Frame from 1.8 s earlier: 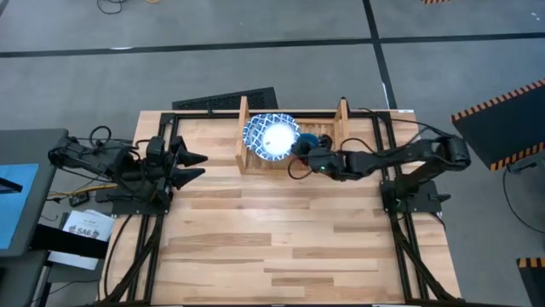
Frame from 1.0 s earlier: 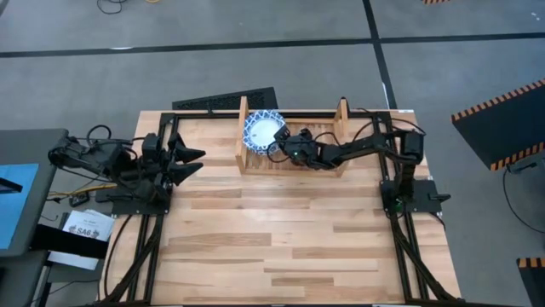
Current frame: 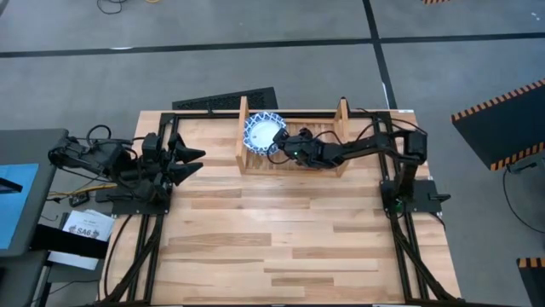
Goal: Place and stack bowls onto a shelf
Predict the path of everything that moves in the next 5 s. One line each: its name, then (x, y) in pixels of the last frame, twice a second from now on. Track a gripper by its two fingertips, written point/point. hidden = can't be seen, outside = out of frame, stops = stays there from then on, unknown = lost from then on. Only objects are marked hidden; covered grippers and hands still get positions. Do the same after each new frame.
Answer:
robot's left gripper: (204, 152)/(202, 163) (204, 154)/(202, 165) (204, 150)/(203, 162) (204, 150)/(203, 161) (204, 151)/(204, 164) (175, 164)/(175, 164) (171, 167)/(171, 167) (189, 182)/(189, 182) (205, 185)/(205, 185) (210, 178)/(210, 178) (213, 180)/(213, 180)
robot's right gripper: (276, 140)/(278, 142) (280, 135)/(287, 141) (275, 145)/(281, 143) (288, 176)/(289, 168) (291, 178)/(290, 168) (290, 178)/(289, 169) (290, 178)/(289, 170) (290, 179)/(290, 172) (291, 183)/(291, 176) (307, 198)/(307, 192) (338, 209)/(338, 208)

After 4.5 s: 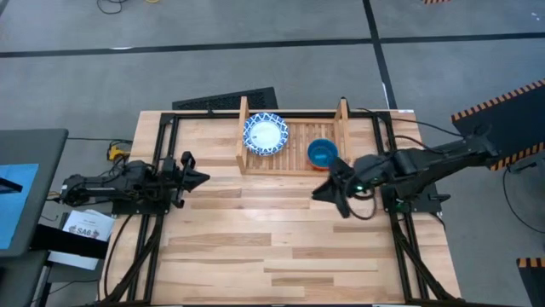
robot's right gripper: (307, 198)/(307, 192) (338, 209)/(338, 208) (329, 193)/(329, 193) (345, 193)/(345, 193) (343, 197)/(343, 197) (341, 202)/(341, 202) (341, 206)/(340, 205) (342, 200)/(342, 199) (342, 184)/(342, 183) stops

